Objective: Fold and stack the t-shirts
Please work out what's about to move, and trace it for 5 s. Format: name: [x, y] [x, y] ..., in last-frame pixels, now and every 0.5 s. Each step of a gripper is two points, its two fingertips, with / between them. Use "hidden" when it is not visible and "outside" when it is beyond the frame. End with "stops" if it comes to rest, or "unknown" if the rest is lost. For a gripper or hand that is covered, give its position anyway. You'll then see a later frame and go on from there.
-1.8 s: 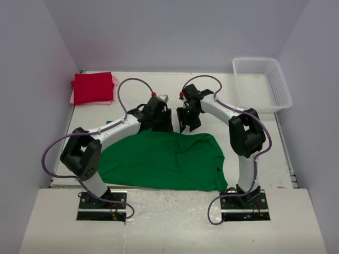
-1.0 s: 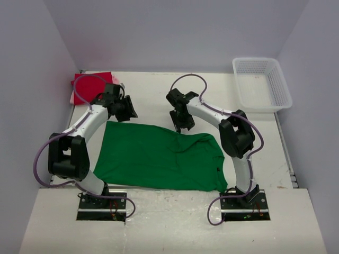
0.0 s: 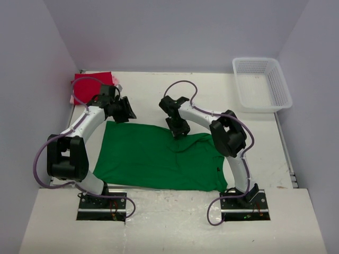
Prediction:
robot's left gripper: [129, 120]/[136, 117] [129, 122]/[136, 119] [129, 121]/[136, 118] [129, 122]/[136, 119] [129, 123]/[136, 120] [129, 123]/[136, 120] [120, 123]/[131, 118] [109, 125]/[119, 119] [105, 123]/[114, 118] [104, 127]/[112, 122] [106, 122]/[111, 120]
robot's right gripper: [179, 138]/[185, 136] [178, 135]/[181, 134] [178, 138]/[182, 136] [179, 138]/[181, 137] [180, 137]/[182, 136] [182, 137]/[182, 137] [183, 133]/[183, 133] [184, 133]/[184, 133] [183, 133]/[183, 133] [183, 132]/[183, 132] [184, 135]/[184, 135]

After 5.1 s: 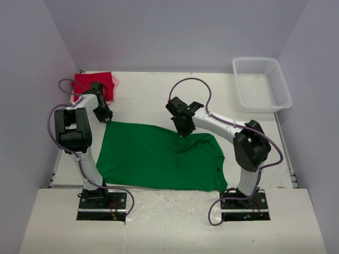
green t-shirt: [160, 158] [160, 158] [160, 156] [160, 154] [162, 152] [166, 141] [167, 139] [166, 142] [166, 146] [166, 151] [167, 151]
robot's left gripper: [107, 122]/[110, 120] [112, 121]/[112, 121] [109, 118]/[109, 118] [106, 114]/[106, 114] [106, 114]/[106, 114] [108, 110]/[108, 110] [108, 111]/[108, 111] [106, 115]/[106, 115] [103, 121]/[103, 121] [101, 131]/[101, 131] [102, 139]/[102, 139]
robot's right gripper: [184, 135]/[184, 135] [185, 135]/[185, 135] [191, 130]/[191, 130] [202, 118]/[202, 118] [208, 101]/[208, 101] [208, 90]/[208, 90] [210, 96]/[210, 96] [216, 107]/[216, 107] [215, 119]/[215, 119] [217, 131]/[217, 131] [219, 144]/[219, 144]

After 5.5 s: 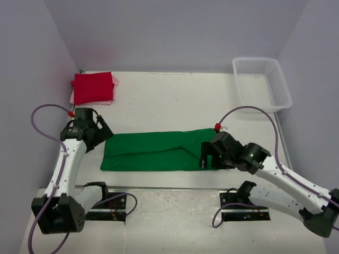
robot's left gripper: [95, 147]/[111, 136] [118, 134]/[118, 134] [120, 137]/[120, 137] [120, 134]/[120, 134] [120, 136]/[120, 136] [121, 137]/[121, 137] [120, 137]/[120, 137] [122, 140]/[122, 140] [126, 139]/[126, 139] [129, 142]/[129, 142] [127, 148]/[127, 148]
robot's right gripper: [200, 164]/[218, 164] [189, 137]/[198, 136] [188, 136]/[199, 135] [190, 143]/[196, 143] [190, 143]/[195, 143] [192, 145]/[192, 145] [171, 174]/[188, 170] [191, 157]/[193, 157] [192, 146]/[192, 146] [188, 151]/[188, 151] [185, 144]/[185, 144]

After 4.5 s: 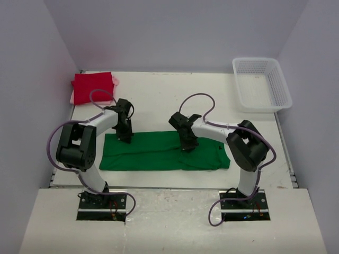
green t-shirt: [165, 151] [163, 149] [160, 144] [160, 144] [160, 144] [162, 144] [162, 138] [155, 135] [148, 132] [148, 132] [153, 133]
robot's left gripper: [129, 142]/[129, 142] [127, 148]/[127, 148] [132, 155]/[132, 155] [147, 118]/[147, 118] [178, 126]/[178, 126] [190, 124]/[190, 124] [188, 115]/[188, 115] [161, 102]/[161, 102] [158, 101]/[158, 101] stops
robot's right gripper: [188, 151]/[188, 151] [185, 144]/[185, 144] [182, 119]/[182, 119] [201, 88]/[201, 88] [206, 140]/[206, 140] [207, 150]/[207, 150] [185, 155]/[185, 155] [148, 145]/[148, 145] [143, 160]/[143, 160] [146, 166]/[146, 166] [166, 165]/[166, 165]

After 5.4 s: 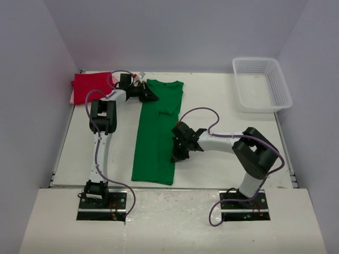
green t-shirt: [158, 132] [162, 131] [166, 130] stops
robot's left gripper: [159, 99]/[159, 99] [160, 94]/[160, 94] [160, 94]/[160, 94] [152, 75]/[154, 75] [148, 143]/[148, 143] [152, 170]/[152, 170] [153, 174]/[156, 174] [149, 180]/[152, 180] [150, 180]/[155, 180] [151, 180]/[156, 180] [153, 180]/[154, 180]
robot's right gripper: [173, 162]/[173, 162] [178, 161]/[178, 161] [188, 154]/[189, 154] [187, 147]/[204, 146] [193, 172]/[206, 171] [188, 177]/[199, 176] [186, 176]/[197, 175] stops

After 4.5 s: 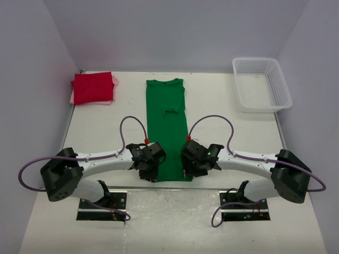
green t-shirt: [168, 131] [168, 131] [168, 131] [168, 131] [168, 131] [167, 133] [166, 133] [166, 128] [166, 120] [166, 115] [166, 113]
robot's left gripper: [151, 180]/[156, 180] [153, 180]/[154, 180] [153, 179]/[153, 179] [154, 179]/[154, 179] [152, 180]/[152, 180] [146, 184]/[146, 184] [146, 184]/[146, 184] [145, 161]/[145, 161] [149, 128]/[149, 128] [146, 123]/[146, 123] [150, 114]/[150, 114]
robot's right gripper: [184, 177]/[194, 176] [184, 177]/[194, 176] [185, 177]/[193, 176] [187, 178]/[192, 178] [190, 177]/[190, 177] [192, 179]/[192, 179] [190, 181]/[190, 181] [185, 164]/[185, 164] [187, 135]/[187, 135] [186, 122]/[186, 122] [185, 117]/[185, 117]

